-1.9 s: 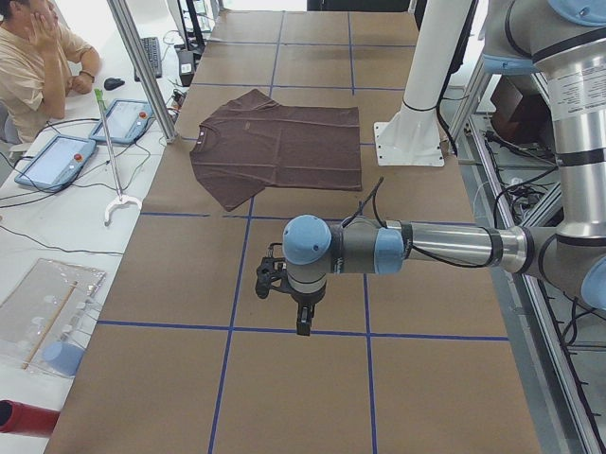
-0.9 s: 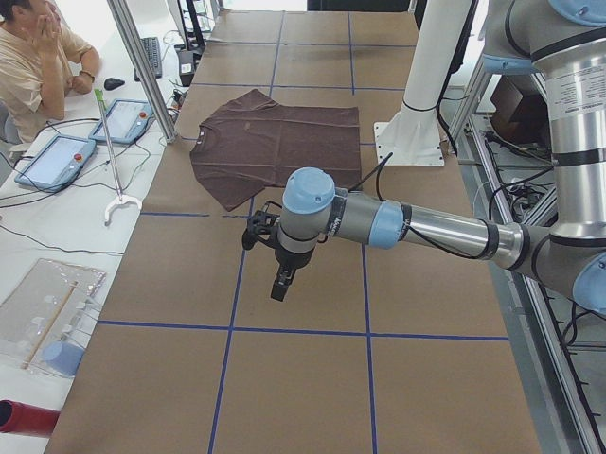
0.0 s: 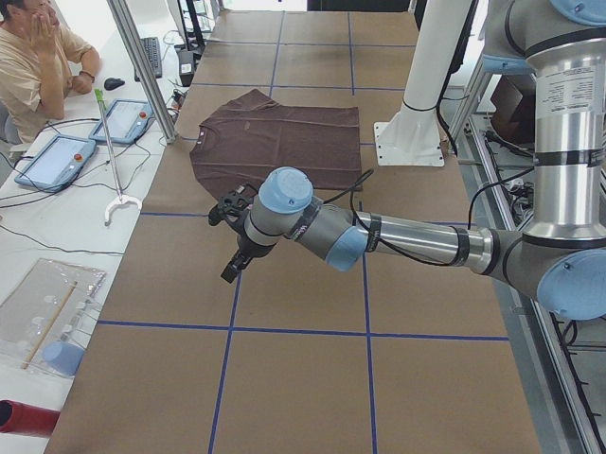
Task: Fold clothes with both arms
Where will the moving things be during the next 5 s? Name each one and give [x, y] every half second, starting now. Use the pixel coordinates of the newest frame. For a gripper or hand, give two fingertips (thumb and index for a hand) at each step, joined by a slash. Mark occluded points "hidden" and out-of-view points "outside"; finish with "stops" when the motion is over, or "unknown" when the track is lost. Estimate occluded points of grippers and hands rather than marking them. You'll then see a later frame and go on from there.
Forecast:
hand on the left: [30, 24]/[40, 13] [27, 28]/[38, 16] [27, 28]/[37, 16] [28, 27]/[36, 16] [27, 27]/[34, 18] [24, 27]/[32, 20] [21, 27]/[30, 23] [42, 32]/[49, 28] [62, 37]/[68, 33] [63, 37]/[68, 32] [56, 35]/[61, 29]
robot's right gripper: [280, 3]/outside [261, 32]/[261, 26] [253, 72]/[255, 67] [255, 89]/[257, 83] [254, 90]/[255, 84] [253, 91]/[254, 85] [254, 93]/[255, 88] [253, 93]/[254, 91] [249, 92]/[249, 92] [244, 100]/[245, 100] [244, 107]/[244, 106]

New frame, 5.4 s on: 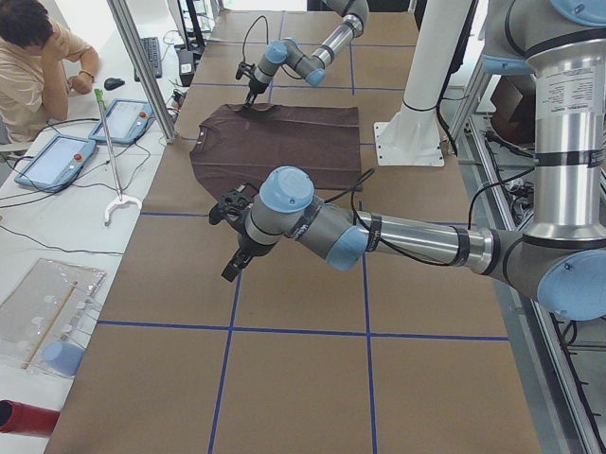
hand on the left: [49, 33]/[55, 26] [44, 35]/[51, 28] [40, 37]/[48, 31] [37, 37]/[45, 30] [39, 35]/[45, 27] [39, 36]/[45, 28] [40, 38]/[47, 30] [39, 37]/[45, 30] [34, 36]/[39, 27] [29, 41]/[35, 33] [23, 46]/[30, 39]
robot's left gripper: [230, 275]/[252, 249] [225, 267]/[248, 242] [213, 242]/[238, 220] [210, 216]/[231, 194] [217, 206]/[225, 189] [218, 210]/[221, 198] [224, 210]/[225, 199] [224, 213]/[226, 202] [226, 213]/[228, 202] [228, 211]/[229, 204] [229, 201]/[229, 201]
robot's right gripper: [245, 109]/[245, 109] [240, 105]/[242, 98] [234, 69]/[234, 58] [242, 32]/[240, 24] [252, 20]/[249, 12] stops

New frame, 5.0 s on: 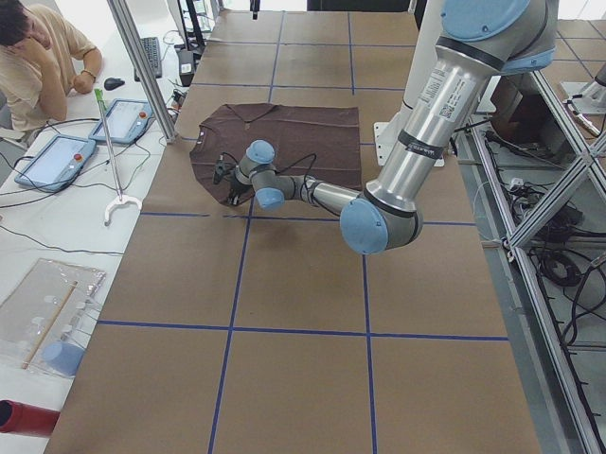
robot's left gripper: [229, 201]/[229, 201] [233, 176]/[233, 175] [241, 160]/[241, 159] [241, 160]/[241, 160] [246, 162]/[249, 149] [262, 162]/[266, 143] [291, 171]/[293, 151] [330, 182]/[327, 165] [355, 192]/[351, 179] [361, 191]/[358, 182] [362, 191]/[359, 182]
robot's right gripper: [254, 20]/[252, 12] [254, 20]/[251, 12] [254, 20]/[251, 12] [254, 21]/[252, 13] [258, 36]/[258, 29] [281, 65]/[285, 58] [322, 81]/[327, 74] [339, 87]/[344, 81] stops

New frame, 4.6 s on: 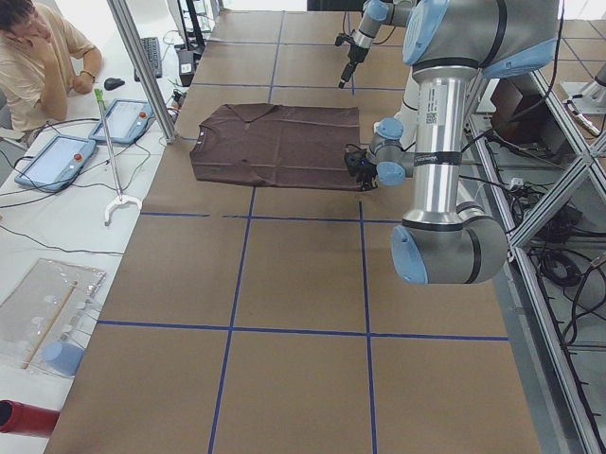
hand on the left: [23, 43]/[34, 37] [24, 43]/[35, 37] [29, 42]/[38, 33] [35, 40]/[40, 29] [38, 40]/[41, 28] [37, 40]/[41, 28] [34, 43]/[35, 34] [28, 45]/[30, 37] [22, 47]/[25, 39] stops
robot's left gripper: [361, 191]/[358, 182] [362, 191]/[359, 182] [362, 191]/[359, 183] [362, 191]/[360, 184] [362, 189]/[360, 184] [361, 184]/[361, 184] [361, 176]/[361, 176] stops
robot's right gripper: [340, 88]/[345, 82] [340, 88]/[345, 82] [340, 87]/[345, 82] [340, 87]/[345, 81] [340, 87]/[345, 81] [342, 89]/[347, 84] [352, 98]/[357, 92] [356, 107]/[360, 100] [356, 110]/[360, 104] stops

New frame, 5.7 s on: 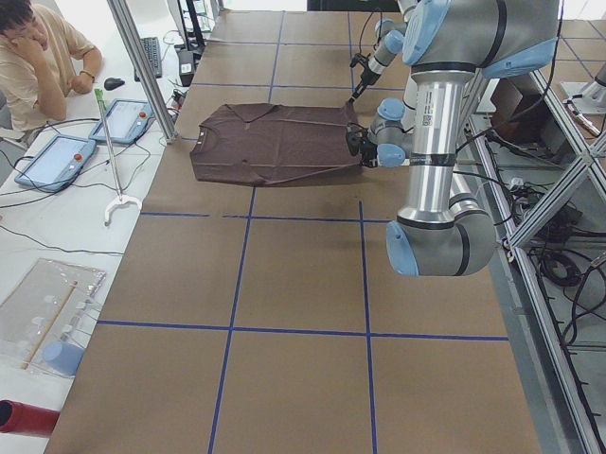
brown T-shirt: [276, 144] [294, 138] [296, 138] [287, 141] [279, 144] [273, 147] [271, 149] stops
hand on the left: [16, 45]/[20, 38] [15, 45]/[19, 37] [16, 45]/[18, 37] [16, 45]/[19, 38] [15, 45]/[18, 38] [15, 46]/[18, 39] [15, 47]/[21, 39] [15, 48]/[24, 39] [16, 46]/[29, 36] [17, 44]/[34, 33] [17, 44]/[36, 29]
robot's left gripper: [362, 165]/[362, 164] [377, 129]/[377, 128] [371, 118]/[371, 118] [329, 123]/[329, 123] [291, 133]/[291, 132] [266, 151]/[266, 151] [242, 168]/[242, 168] [234, 180]/[234, 180] [235, 183]/[236, 178] [240, 182]/[246, 166] [277, 181]/[279, 163]
robot's right gripper: [350, 102]/[350, 102] [356, 73]/[356, 73] [351, 58]/[351, 58] [320, 48]/[320, 48] [285, 57]/[285, 56] [260, 77]/[260, 77] [243, 93]/[243, 93] [242, 99]/[243, 99] [247, 104]/[248, 103] [244, 96]/[249, 86] [247, 90]/[252, 79]

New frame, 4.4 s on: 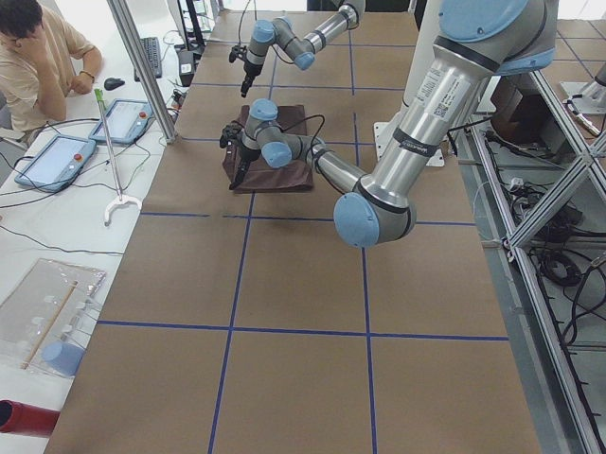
brown T-shirt: [269, 150] [269, 150] [269, 150] [269, 150] [269, 150] [265, 154] [255, 161] [246, 166] [238, 169] [233, 170] [233, 170]
robot's left gripper: [238, 183]/[243, 168] [271, 181]/[274, 162] [297, 185]/[296, 176] [303, 187]/[303, 178] [306, 186]/[306, 180] [303, 188]/[303, 188] [261, 201]/[261, 201] [202, 203]/[202, 202] [184, 202]/[185, 198] [170, 203]/[181, 186] [181, 201]/[192, 182]
robot's right gripper: [244, 98]/[248, 89] [247, 90]/[252, 79] [247, 90]/[252, 79] [247, 90]/[252, 79] [248, 90]/[253, 79] [248, 90]/[253, 79] [248, 90]/[253, 79] [247, 89]/[253, 78] [250, 92]/[256, 82] [248, 110]/[255, 101] [246, 126]/[250, 119]

